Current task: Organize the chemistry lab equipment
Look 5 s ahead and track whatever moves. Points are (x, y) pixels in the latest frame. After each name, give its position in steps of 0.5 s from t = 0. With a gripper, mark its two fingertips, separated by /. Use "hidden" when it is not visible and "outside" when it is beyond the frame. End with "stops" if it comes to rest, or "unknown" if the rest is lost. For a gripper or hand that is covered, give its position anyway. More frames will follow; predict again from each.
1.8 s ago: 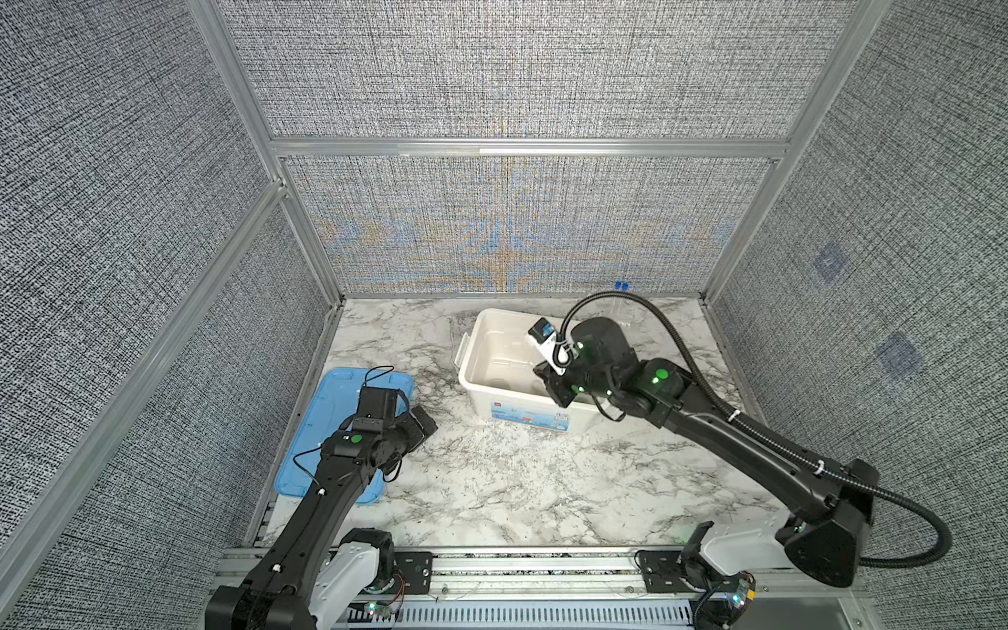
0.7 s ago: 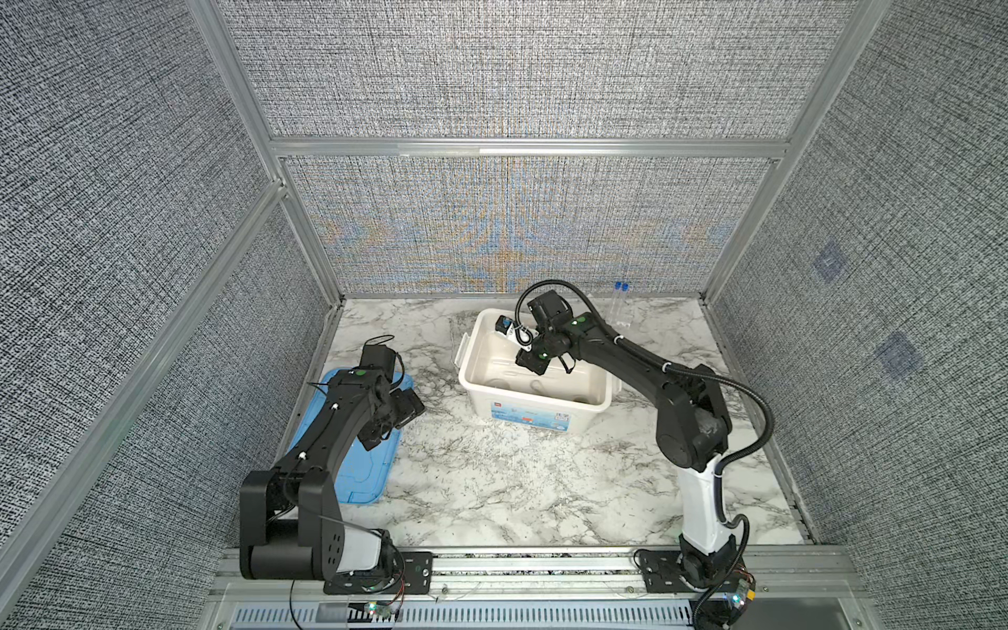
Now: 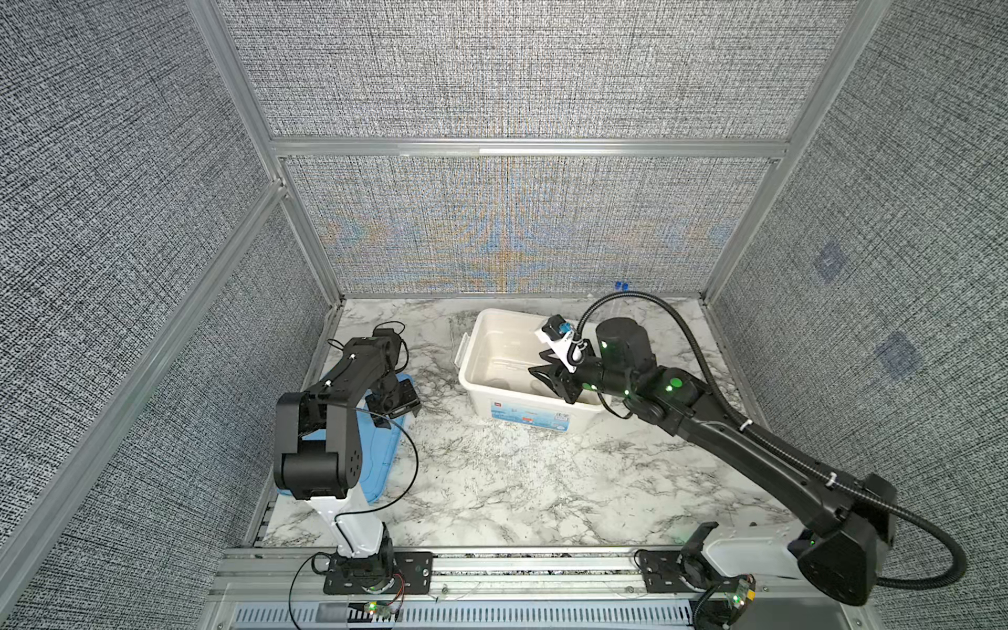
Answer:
blue plastic lid: (345, 432) (346, 432) (355, 443) (372, 432) (399, 407) (400, 392) (404, 386) (420, 369) (441, 322) (497, 293) (529, 313)
robot's left gripper: (391, 427)/(415, 416) (403, 424)/(411, 421) (407, 418)/(408, 417) (411, 386)/(412, 385) (415, 361)/(416, 360) (414, 351)/(414, 351) (402, 353)/(418, 338) (393, 351)/(417, 330) (396, 341)/(418, 326) (402, 340)/(427, 330) (409, 347)/(436, 333)
robot's right gripper: (530, 369)/(540, 355) (533, 388)/(544, 373) (530, 391)/(542, 376) (483, 440)/(494, 418) (439, 447)/(451, 423) (444, 438)/(449, 430) (453, 426)/(457, 418) (486, 377)/(491, 369) (513, 332)/(519, 324) (563, 301)/(568, 293) (587, 324)/(590, 317)

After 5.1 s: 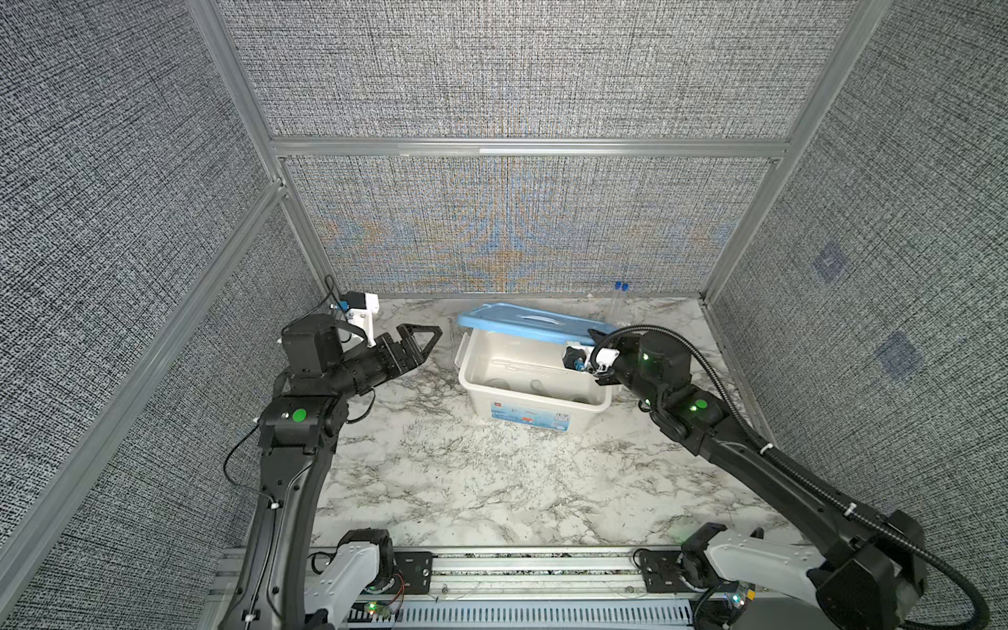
blue plastic lid: (535, 323) (537, 340) (534, 352) (535, 358) (535, 358) (535, 358) (535, 358) (535, 358) (532, 364) stops
robot's left gripper: (413, 346)/(439, 331) (424, 350)/(448, 334) (432, 364)/(457, 348) (432, 373)/(459, 357) (439, 360)/(467, 349) (436, 369)/(466, 361) stops
robot's right gripper: (587, 337)/(590, 330) (588, 366)/(591, 358) (575, 396)/(576, 384) (578, 424)/(578, 400) (583, 440)/(582, 409) (553, 359)/(564, 343) (538, 353)/(547, 340) (534, 357)/(539, 348) (530, 361)/(534, 354) (531, 368)/(536, 361) (540, 355)/(553, 342)

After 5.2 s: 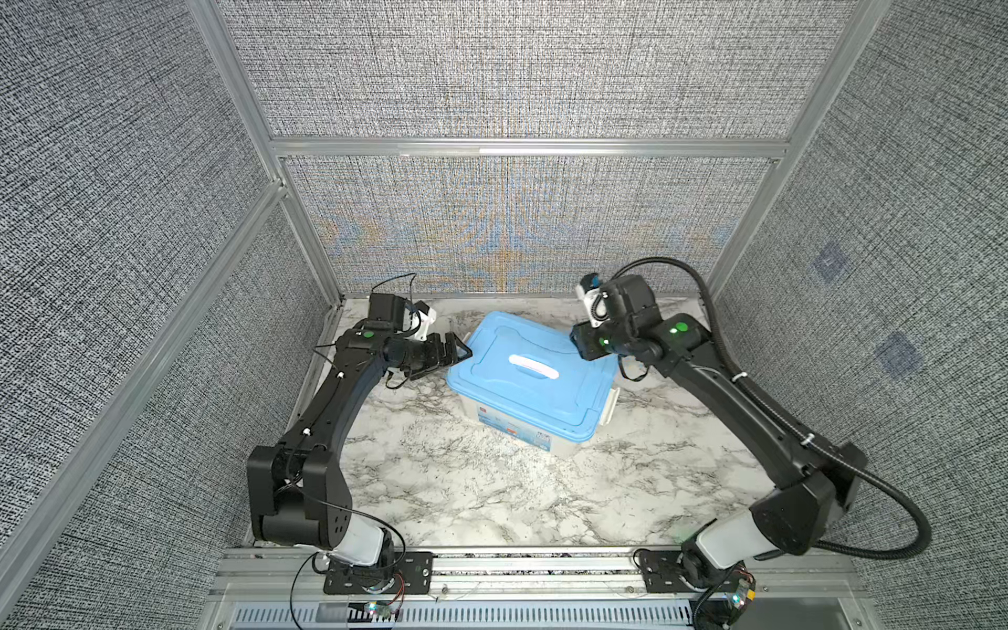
blue plastic lid: (532, 370) (532, 370) (530, 374) (526, 380) (521, 384) stops
white plastic storage box: (532, 386) (532, 386) (530, 390) (526, 395) (521, 400) stops
robot's left gripper: (441, 365)/(471, 354) (448, 373)/(471, 363) (444, 396)/(468, 385) (419, 423)/(454, 406) (416, 413)/(448, 393) (436, 405)/(461, 386) (440, 401)/(459, 387) (437, 398)/(455, 388) (435, 397)/(452, 391) (435, 395)/(450, 391) (436, 393)/(461, 385)
robot's right gripper: (573, 337)/(593, 330) (608, 363)/(626, 369) (595, 354)/(607, 358) (582, 347)/(593, 346) (576, 350)/(597, 349) (588, 367)/(608, 375) (580, 368)/(593, 378) (580, 371)/(595, 376) (574, 377)/(590, 377) stops

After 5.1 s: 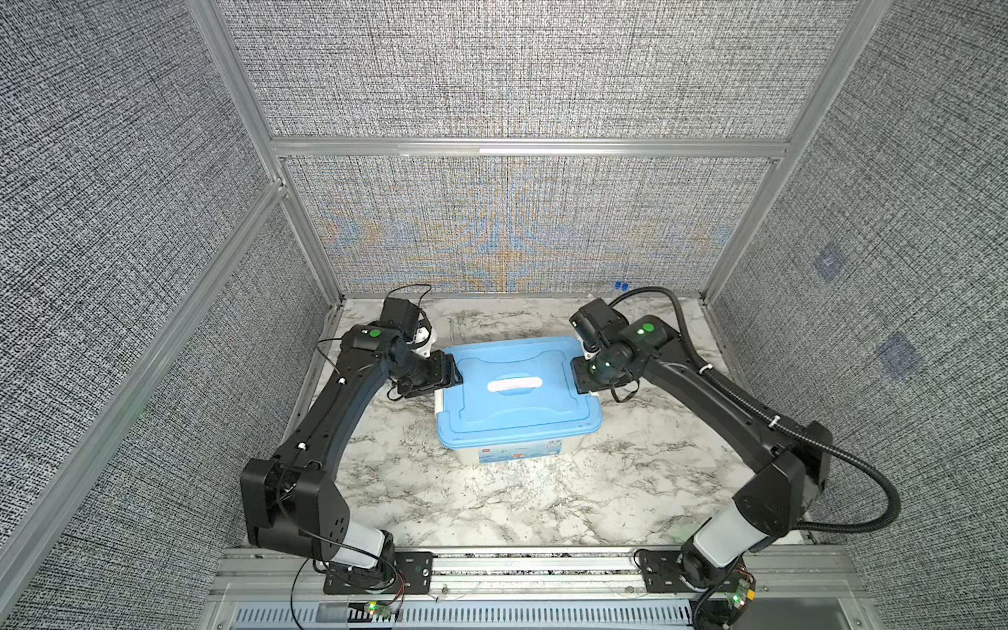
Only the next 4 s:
robot's left gripper: (434, 389)/(461, 381) (399, 364)/(439, 353) (364, 377)/(412, 376) (366, 395)/(408, 393) (366, 387)/(407, 384) (368, 380)/(408, 377) stops
robot's right gripper: (577, 382)/(600, 378) (605, 350)/(654, 346) (638, 369)/(687, 366) (634, 394)/(676, 394) (639, 384)/(677, 385) (631, 382)/(667, 381) stops

